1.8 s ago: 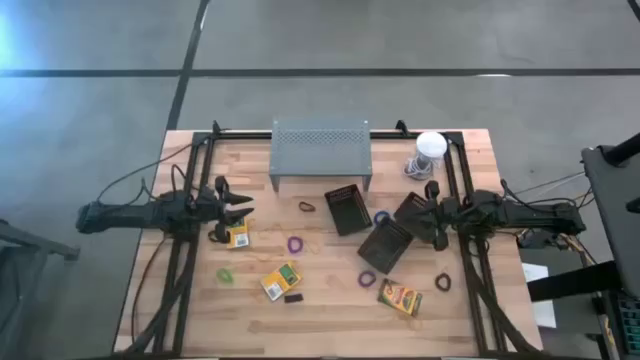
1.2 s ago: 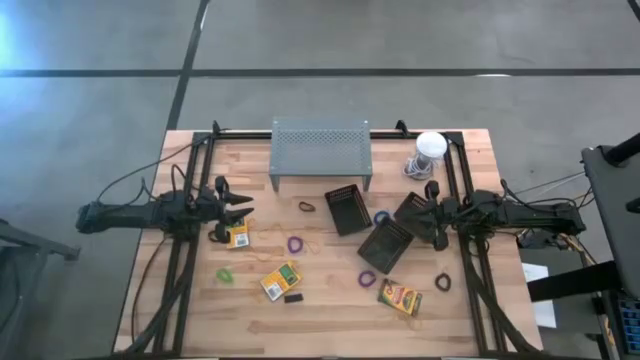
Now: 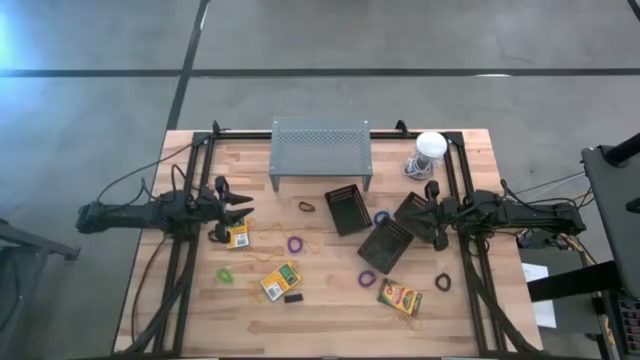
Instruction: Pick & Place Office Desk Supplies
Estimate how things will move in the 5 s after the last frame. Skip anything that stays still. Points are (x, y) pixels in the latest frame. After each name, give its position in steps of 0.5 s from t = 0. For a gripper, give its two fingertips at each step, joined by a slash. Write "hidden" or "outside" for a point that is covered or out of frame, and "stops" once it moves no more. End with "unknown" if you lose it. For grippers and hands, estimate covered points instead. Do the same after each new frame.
robot's right gripper: (404, 217)/(404, 217) (404, 217)/(404, 217) (404, 217)/(404, 217) (404, 217)/(404, 217) (404, 217)/(404, 217) (406, 215)/(406, 215) (419, 204)/(419, 204) (398, 194)/(398, 193) (353, 224)/(353, 224) (344, 248)/(343, 237) (348, 241)/(346, 231)

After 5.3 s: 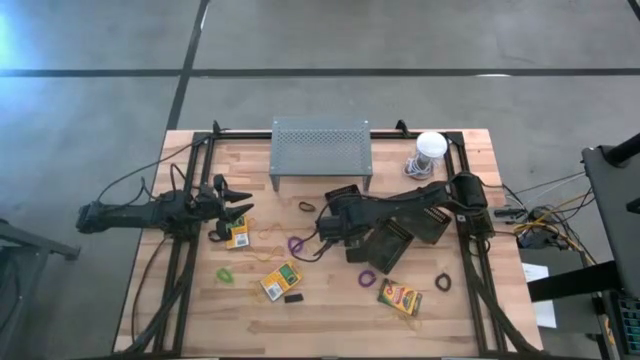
black plastic basket: (348, 209) (343, 211) (332, 197) (344, 158) (351, 135) stops
robot's right gripper: (351, 237)/(350, 230) (342, 241)/(342, 240) (329, 203)/(329, 203) (349, 155)/(349, 155) (346, 156)/(346, 156) (347, 157)/(347, 155) (343, 157)/(345, 148) (352, 220)/(353, 212) (404, 267)/(406, 257) (403, 272)/(401, 260) (392, 275)/(389, 260)

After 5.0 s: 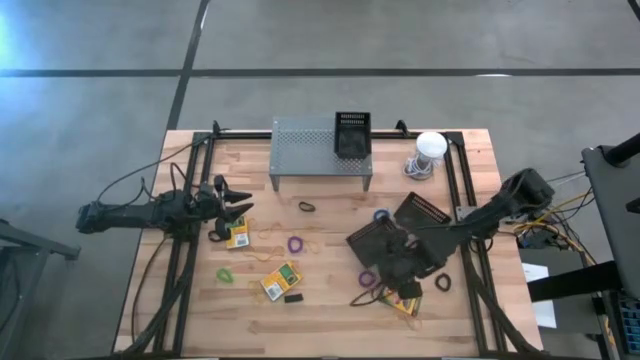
black plastic basket: (376, 242) (376, 242) (376, 242) (362, 243) (327, 234) (292, 181) (283, 146) (301, 124) (308, 121) (310, 125) (311, 126)
robot's right gripper: (392, 275)/(389, 260) (395, 271)/(391, 257) (390, 260)/(386, 248) (383, 261)/(383, 260) (335, 252)/(335, 251) (298, 201)/(298, 201) (288, 163)/(288, 163) (303, 142)/(303, 142) (313, 140)/(313, 140) (314, 141)/(314, 138) (313, 141)/(313, 131)

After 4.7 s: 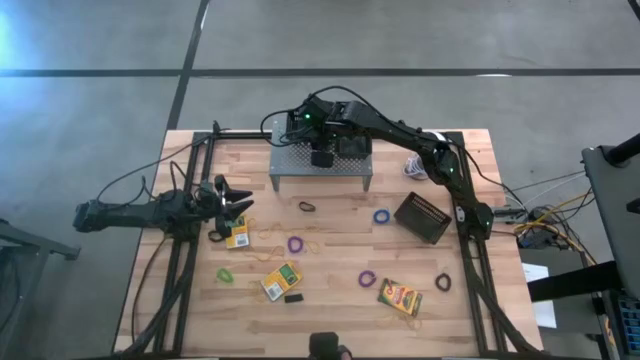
black plastic basket: (422, 218) (422, 218) (422, 218) (422, 218) (422, 217) (423, 215) (423, 215) (423, 215) (423, 215) (413, 221) (369, 228)
robot's right gripper: (313, 143)/(314, 136) (311, 144)/(312, 133) (356, 229)/(354, 221) (412, 256)/(416, 251) (410, 248)/(418, 239) (412, 243)/(419, 236) (389, 253)/(389, 253) (406, 237)/(408, 234) (412, 230)/(419, 222) (407, 234)/(408, 234) (370, 245)/(370, 245)

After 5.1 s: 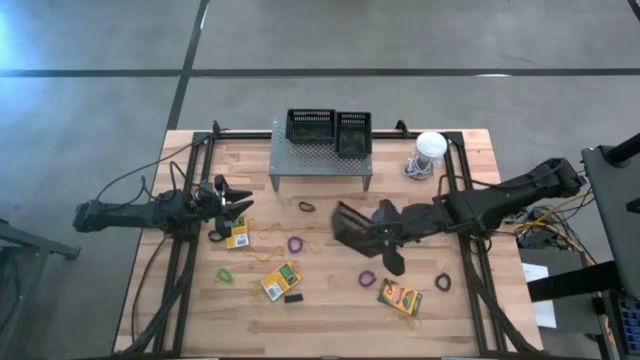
black plastic basket: (359, 229) (291, 222) (297, 191) (303, 160) (305, 154) stops
blue hair tie: (380, 216) hidden hidden (380, 216) (380, 216) hidden hidden hidden hidden hidden (324, 215)
robot's right gripper: (359, 246)/(359, 246) (303, 237)/(303, 237) (299, 187)/(299, 187) (306, 176)/(306, 172) (310, 168)/(311, 158) (327, 177)/(329, 167) (360, 239)/(362, 233) (374, 229)/(380, 220) (380, 227)/(383, 222) (349, 235)/(350, 235) (320, 212)/(320, 212)

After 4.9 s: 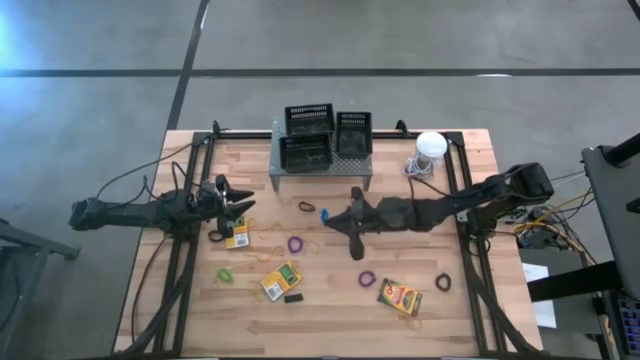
blue hair tie: (324, 215) hidden hidden hidden (350, 134) stops
robot's left gripper: (254, 193)/(255, 202) (254, 194)/(255, 203) (254, 194)/(255, 203) (256, 202)/(256, 211) (254, 215)/(252, 223) (251, 223)/(254, 231) (235, 213)/(239, 220) (232, 213)/(236, 219) (239, 209)/(244, 215) (243, 216)/(247, 220) (246, 208)/(247, 211)
robot's right gripper: (324, 222)/(324, 222) (336, 148)/(337, 148) (347, 135)/(349, 132) (335, 160)/(338, 152) (354, 248)/(355, 242) (352, 243)/(353, 238) (349, 227)/(350, 223) (348, 235)/(349, 231) (343, 239)/(344, 235) (336, 252)/(336, 248) (336, 254)/(337, 251)

